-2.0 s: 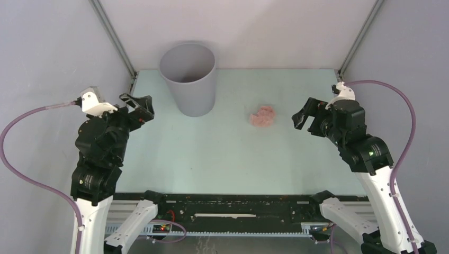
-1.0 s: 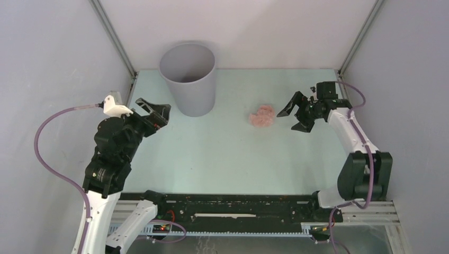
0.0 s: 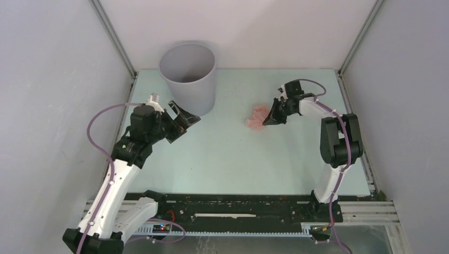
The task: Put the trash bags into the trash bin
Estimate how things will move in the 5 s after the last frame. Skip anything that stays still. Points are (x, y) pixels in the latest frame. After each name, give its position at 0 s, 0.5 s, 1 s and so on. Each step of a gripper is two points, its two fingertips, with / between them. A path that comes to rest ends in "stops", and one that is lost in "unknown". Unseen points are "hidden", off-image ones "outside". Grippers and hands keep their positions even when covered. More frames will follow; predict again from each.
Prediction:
pink plastic trash bag: (258, 118) (247, 142) (238, 161) (233, 149) (227, 136) (227, 132) (232, 133) (236, 139) (236, 140) (232, 129) (204, 133)
robot's left gripper: (186, 129)/(199, 118) (209, 148)/(222, 138) (220, 152)/(231, 149) (232, 156)/(234, 156) (208, 128)/(208, 128) (217, 127)/(217, 127) (223, 128)/(223, 128) (218, 129)/(221, 127) (221, 132)/(222, 131) (202, 117)/(202, 117) (211, 115)/(211, 115)
robot's right gripper: (263, 124)/(263, 124) (247, 152)/(247, 152) (247, 166)/(247, 166) (249, 167)/(249, 167) (259, 164)/(259, 164) (256, 143)/(271, 147) (236, 140)/(250, 140) (243, 145)/(243, 145) (245, 144)/(245, 144) (260, 147)/(265, 147) (253, 142)/(265, 140)

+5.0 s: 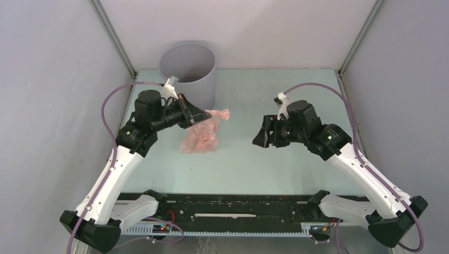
pink plastic trash bag: (203, 133) (229, 147) (232, 154) (228, 155) (231, 159) (236, 160) (256, 135) (248, 135) (254, 138) (248, 140) (240, 144)
robot's left gripper: (211, 115)/(211, 115) (227, 125)/(227, 125) (235, 133)/(235, 133) (234, 136)/(234, 136) (235, 140)/(235, 140) (234, 140)/(236, 140) (216, 117)/(229, 113) (228, 140)/(241, 136) (239, 155)/(252, 154) (234, 149)/(234, 149) (194, 149)/(194, 149)
robot's right gripper: (253, 142)/(266, 141) (237, 133)/(247, 124) (240, 138)/(242, 136) (248, 138)/(255, 130) (242, 147)/(251, 134) (246, 138)/(246, 138) (262, 117)/(262, 117) (255, 126)/(255, 126) (255, 124)/(255, 124) (266, 127)/(266, 127) (282, 140)/(282, 140)

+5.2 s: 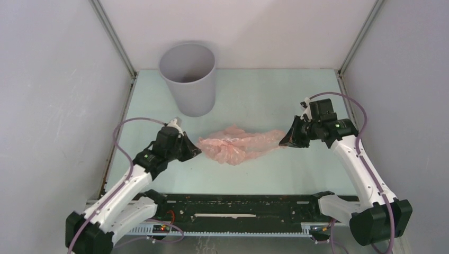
pink plastic trash bag: (237, 146) (237, 152) (236, 156) (236, 156) (236, 143) (243, 117) (254, 96) (251, 112) (247, 107) (235, 104) (236, 144)
robot's left gripper: (200, 151)/(200, 151) (200, 153)/(212, 146) (206, 156)/(213, 145) (212, 162)/(216, 154) (209, 156)/(209, 156) (249, 66)/(249, 66) (214, 161)/(214, 161) (215, 66)/(215, 66) (206, 154)/(206, 154) (195, 91)/(195, 91) (220, 143)/(220, 143)
robot's right gripper: (281, 144)/(281, 144) (272, 150)/(272, 150) (270, 149)/(270, 149) (269, 149)/(269, 149) (271, 148)/(271, 148) (282, 88)/(282, 88) (271, 177)/(271, 177) (267, 92)/(267, 92) (267, 167)/(267, 167) (286, 105)/(286, 105) (264, 157)/(264, 157)

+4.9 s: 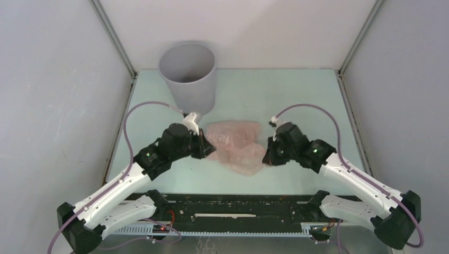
robot's left gripper: (216, 149)/(216, 149) (220, 150)/(220, 150) (218, 155)/(218, 155) (216, 158)/(216, 158) (206, 161)/(206, 161) (202, 159)/(202, 159) (203, 158)/(203, 158) (204, 158)/(204, 158) (204, 157)/(204, 157) (203, 159)/(203, 159) (191, 154)/(207, 155)
robot's right gripper: (263, 162)/(263, 162) (263, 165)/(274, 163) (256, 170)/(265, 163) (258, 168)/(265, 163) (277, 141)/(280, 141) (263, 156)/(273, 156) (257, 173)/(265, 172) (257, 177)/(265, 174) (254, 174)/(260, 171) (261, 169)/(261, 169) (266, 155)/(266, 155)

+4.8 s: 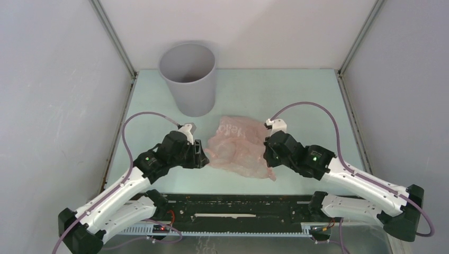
pink plastic trash bag: (239, 147) (239, 147) (239, 147) (245, 143) (253, 92) (244, 130) (269, 82) (252, 113) (254, 95) (240, 111) (231, 142)
robot's left gripper: (199, 160)/(208, 160) (191, 144)/(209, 146) (200, 159)/(218, 167) (207, 166)/(207, 166) (232, 65)/(232, 65) (210, 171)/(210, 171) (223, 44)/(223, 44) (206, 175)/(206, 175) (213, 56)/(213, 56) (203, 167)/(203, 167) (233, 129)/(233, 129)
robot's right gripper: (265, 156)/(265, 156) (266, 155)/(266, 155) (267, 154)/(267, 154) (269, 154)/(269, 154) (260, 85)/(260, 85) (275, 175)/(275, 175) (296, 66)/(296, 66) (268, 180)/(268, 180) (295, 72)/(295, 72) (257, 167)/(257, 167) (242, 135)/(242, 135)

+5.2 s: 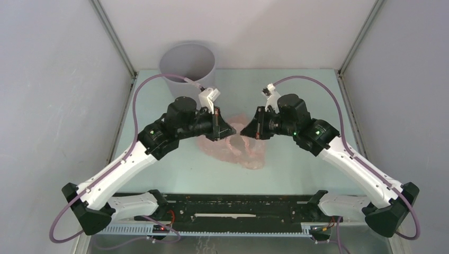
pink plastic trash bag: (234, 143) (236, 145) (235, 145) (235, 145) (239, 146) (241, 144) (248, 145) (269, 153) (273, 157) (280, 155) (286, 139)
grey trash bin: (189, 79) (189, 79) (189, 79) (189, 79) (189, 79) (189, 79) (189, 79) (189, 79) (192, 78) (205, 79) (217, 99)
robot's left gripper: (236, 131)/(236, 131) (236, 127)/(236, 127) (219, 125)/(219, 125) (239, 129)/(239, 129) (246, 126)/(246, 126) (249, 128)/(249, 128) (206, 104)/(219, 98) (174, 83)/(186, 71) (177, 88)/(183, 80) (183, 86)/(184, 85) (193, 102)/(194, 102)
robot's right gripper: (241, 133)/(241, 133) (244, 131)/(244, 131) (258, 143)/(258, 143) (243, 136)/(243, 136) (234, 142)/(241, 142) (241, 137)/(241, 137) (260, 137)/(260, 137) (276, 136)/(276, 136) (282, 140)/(282, 140) (286, 133)/(286, 133) (288, 104)/(288, 104)

